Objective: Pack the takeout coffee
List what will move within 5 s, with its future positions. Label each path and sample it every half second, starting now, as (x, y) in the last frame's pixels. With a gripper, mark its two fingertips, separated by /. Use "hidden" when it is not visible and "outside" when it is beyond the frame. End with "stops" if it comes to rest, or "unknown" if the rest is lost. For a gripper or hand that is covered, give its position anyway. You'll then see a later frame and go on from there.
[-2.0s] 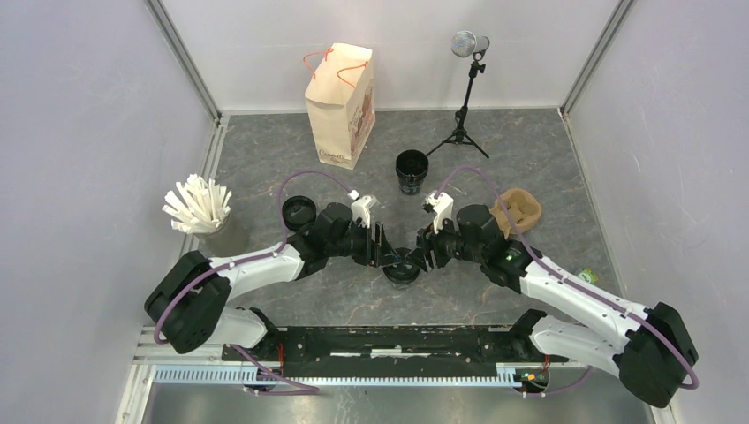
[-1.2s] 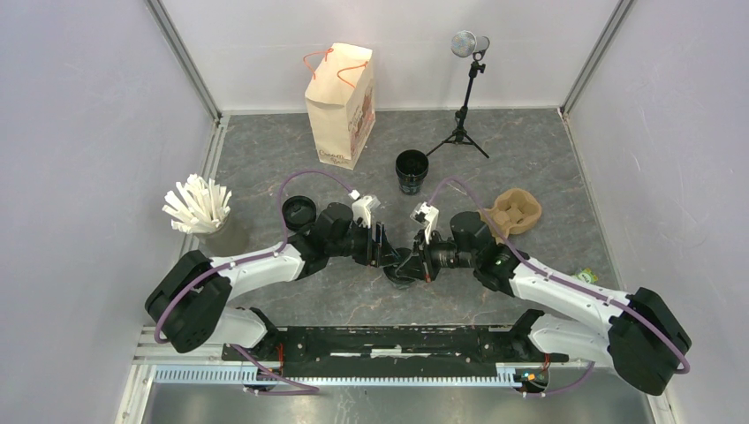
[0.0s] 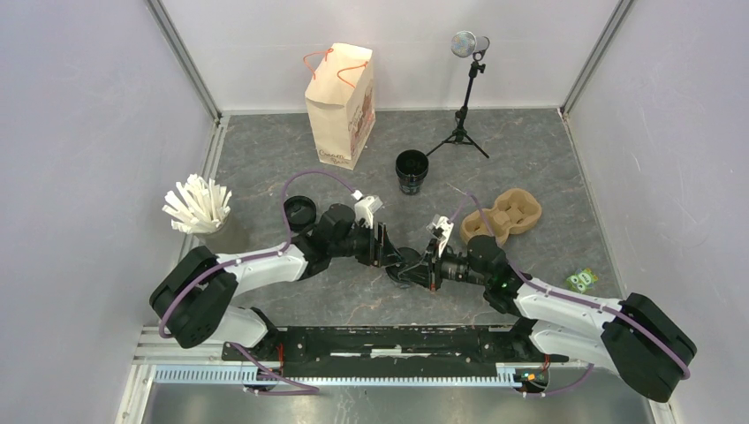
black coffee cup with lid: (404, 267) (406, 266) (406, 266) (406, 267) (406, 268) (406, 270) (409, 262) (422, 236) (435, 207) (440, 202) (441, 201)
robot's left gripper: (390, 256)/(402, 259) (393, 256)/(403, 259) (396, 254)/(406, 257) (393, 257)/(408, 261) (387, 222)/(413, 231) (321, 225)/(352, 235) (316, 240)/(345, 254) (312, 244)/(340, 258) stops
robot's right gripper: (400, 275)/(401, 274) (402, 274)/(402, 274) (401, 271)/(402, 269) (411, 261)/(415, 257) (410, 268)/(431, 244) (401, 278)/(421, 250) (398, 276)/(417, 251) (413, 236)/(437, 219) (427, 203)/(452, 193) (430, 201)/(458, 191) (431, 197)/(459, 188)

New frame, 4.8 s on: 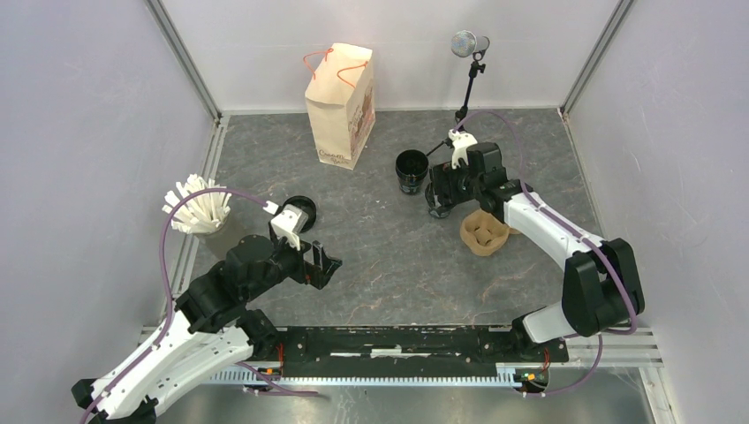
black coffee cup with lid: (440, 199) (442, 204) (441, 215) (439, 220) (439, 220) (442, 232) (442, 249) (436, 261) (431, 272) (417, 266) (427, 232)
robot's left gripper: (312, 245)/(340, 259) (312, 245)/(340, 259) (334, 233)/(362, 241) (397, 200)/(419, 198) (413, 206)/(430, 200) (419, 216)/(435, 212) (419, 216)/(436, 212) (418, 235)/(434, 240) (421, 249)/(429, 253) (413, 244)/(418, 247) (404, 219)/(408, 222)
robot's right gripper: (430, 195)/(458, 186) (432, 200)/(460, 191) (431, 213)/(458, 202) (430, 218)/(455, 205) (430, 220)/(455, 207) (430, 219)/(455, 206) (431, 218)/(455, 206) (443, 205)/(466, 195) (446, 209)/(470, 198) (449, 211)/(474, 199) (466, 205)/(496, 195)

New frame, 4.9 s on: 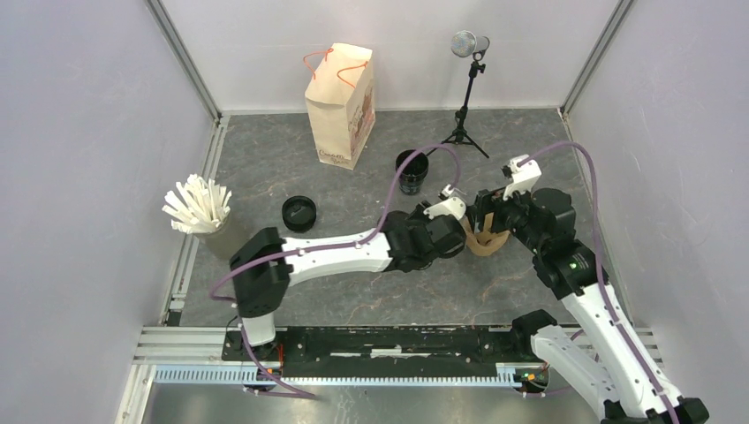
black coffee cup with lid: (431, 232) (398, 234) (393, 243) (389, 245) (385, 247) (382, 247) (381, 246) (381, 246) (387, 242) (409, 226) (436, 211)
robot's left gripper: (406, 219)/(411, 223) (401, 228)/(405, 233) (402, 233)/(413, 246) (396, 208)/(422, 225) (311, 207)/(345, 217) (291, 227)/(324, 238) stops
robot's right gripper: (463, 206)/(492, 196) (487, 191)/(522, 185) (488, 190)/(523, 185) (477, 196)/(510, 188) (401, 252)/(424, 230) (371, 251)/(395, 227) (368, 249)/(392, 226) (369, 250)/(393, 226) (372, 248)/(395, 225) (382, 240)/(406, 219) (431, 205)/(460, 193)

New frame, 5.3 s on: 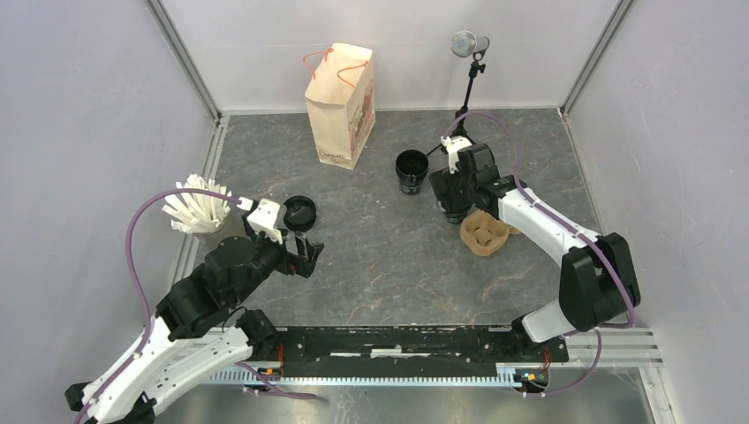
open black cup: (411, 170) (411, 170) (411, 170) (411, 170) (411, 170) (410, 170) (409, 170) (409, 170) (409, 165) (414, 158) (422, 148)
robot's right gripper: (439, 202)/(469, 190) (439, 198)/(469, 186) (438, 190)/(468, 178) (426, 168)/(440, 165) (421, 162)/(433, 161) (422, 160)/(432, 159) (426, 160)/(430, 160) (427, 159)/(427, 159) (424, 151)/(424, 151) (432, 144)/(432, 144) (439, 135)/(439, 135)

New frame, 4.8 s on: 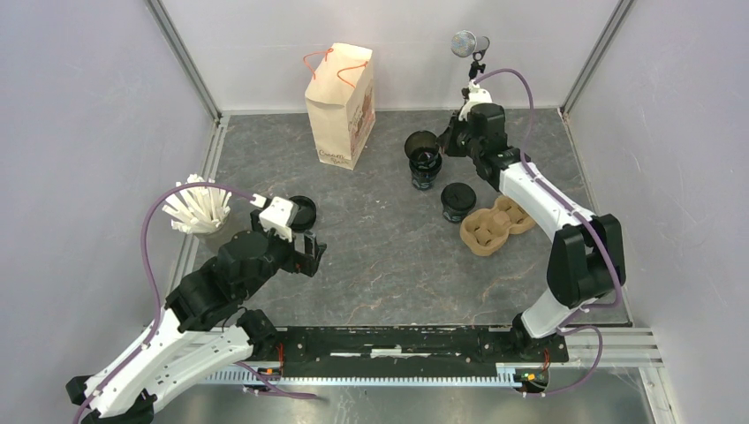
open black cup: (423, 151) (420, 150) (411, 204) (399, 267) stops
robot's left gripper: (292, 230)/(324, 243) (292, 230)/(325, 243) (290, 229)/(323, 241) (293, 231)/(327, 243) (299, 224)/(331, 236) (309, 203)/(329, 207) (311, 206)/(318, 207) (315, 205)/(319, 206) (315, 206)/(317, 207) (318, 202)/(318, 202) (321, 192)/(321, 192)
robot's right gripper: (439, 139)/(439, 139) (440, 137)/(440, 137) (418, 197)/(418, 197) (413, 254)/(413, 254) (413, 251)/(423, 246) (424, 236)/(450, 220) stops

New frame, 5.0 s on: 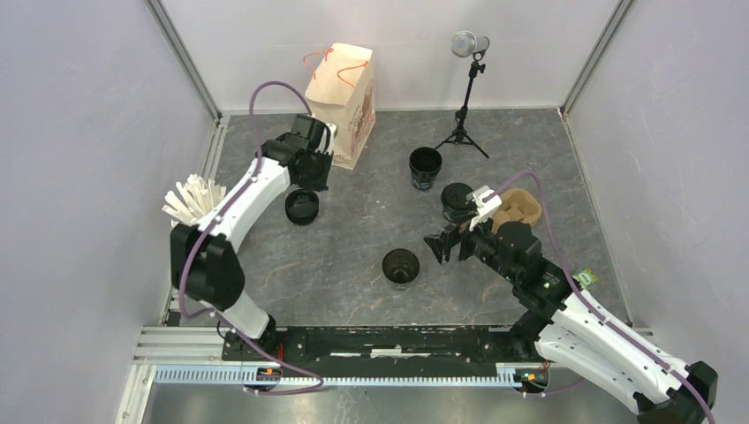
robot's left gripper: (322, 189)/(322, 189) (317, 182)/(327, 184) (315, 196)/(325, 199) (314, 200)/(320, 201) (317, 203)/(317, 203) (318, 204)/(318, 204) (321, 204)/(321, 204) (324, 203)/(324, 203) stops

